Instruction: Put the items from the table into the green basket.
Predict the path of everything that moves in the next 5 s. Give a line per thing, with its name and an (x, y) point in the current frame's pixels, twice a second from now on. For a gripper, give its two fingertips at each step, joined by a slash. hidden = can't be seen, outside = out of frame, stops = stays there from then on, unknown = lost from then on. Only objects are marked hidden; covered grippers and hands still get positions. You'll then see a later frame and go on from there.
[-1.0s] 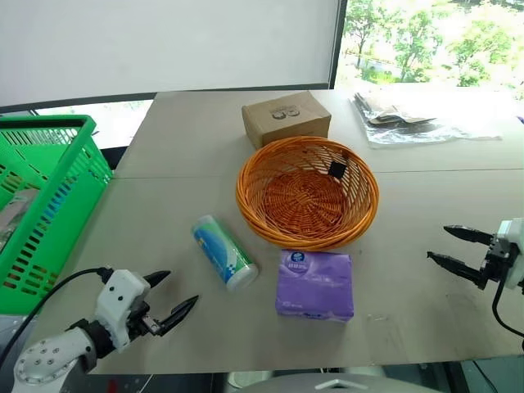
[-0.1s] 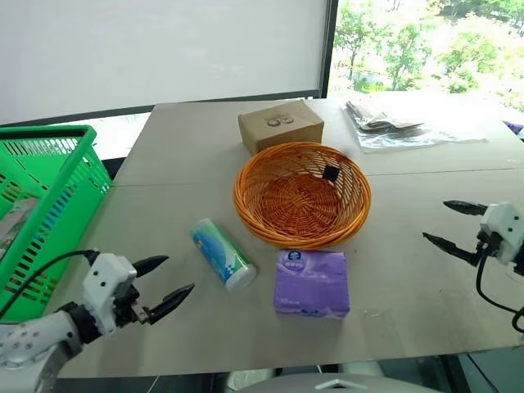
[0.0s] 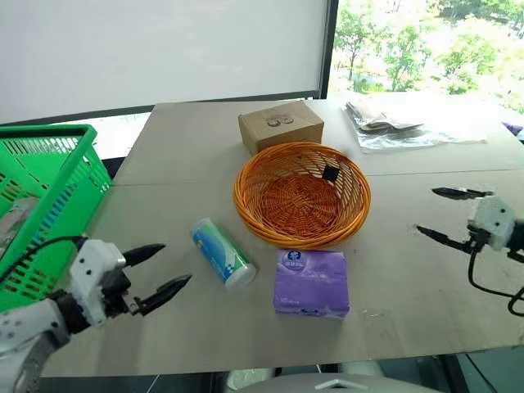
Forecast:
orange wicker basket: (302, 196) (299, 196) (309, 195) (359, 125) (455, 130) (460, 137) (456, 135) (448, 136) (440, 136) (458, 142) (493, 157)
blue and green canister: (224, 255) (220, 257) (229, 251) (226, 253) (213, 263) (219, 258) (216, 261) (214, 258) (175, 209) (120, 141) hidden
purple tissue pack: (312, 284) (309, 285) (317, 286) (317, 289) (306, 290) (309, 286) (308, 288) (304, 286) (299, 286) (309, 288) (329, 292)
left gripper: (165, 245)/(192, 274) (180, 237)/(202, 280) (183, 242)/(210, 282) (197, 217)/(224, 254) (223, 187)/(243, 222) (207, 220)/(212, 267) (216, 242)/(202, 285) (225, 247)/(204, 272) (188, 206)/(171, 229) (134, 144)/(120, 170) outside
right gripper: (431, 190)/(416, 227) (359, 192)/(371, 223) (348, 218)/(354, 224) (388, 165)/(390, 172) (469, 143)/(466, 155) (415, 179)/(411, 213) (394, 204)/(404, 250) (386, 198)/(396, 245) (371, 183)/(382, 228) (343, 157)/(356, 202) (335, 156)/(346, 200)

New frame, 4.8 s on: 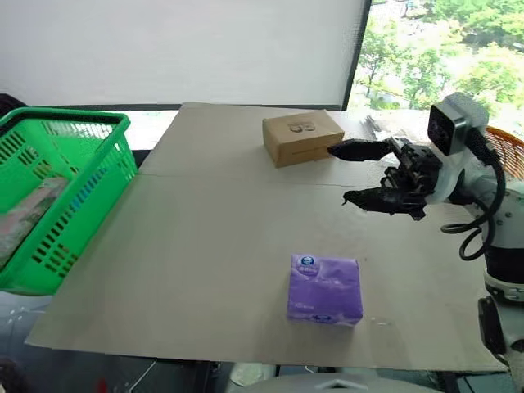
orange wicker basket: (486, 154) (504, 162) (482, 154) (449, 141) (446, 138) (450, 139) (453, 140) (453, 140) (453, 139) (460, 141) (472, 148)
purple tissue pack: (325, 290) (335, 295) (322, 294) (303, 291) (289, 263) (275, 205) (260, 142) (261, 136) (215, 109) (7, 136) (2, 211)
left gripper: outside (117, 141)/(88, 168) (161, 174)/(147, 207) (215, 215)/(221, 256) (225, 220)/(237, 261) (233, 187)/(237, 214) (246, 140)/(234, 144) (238, 132)/(235, 134) (188, 102)/(188, 108) (0, 141)/(0, 154) outside
right gripper: (327, 150)/(343, 196) (347, 164)/(350, 207) (340, 204)/(337, 237) (325, 250)/(319, 273) (316, 238)/(312, 246) (305, 189)/(302, 194) (291, 134)/(287, 138) (287, 125)/(283, 132) (309, 155)/(300, 174) (305, 149)/(304, 179) (305, 144)/(301, 173)

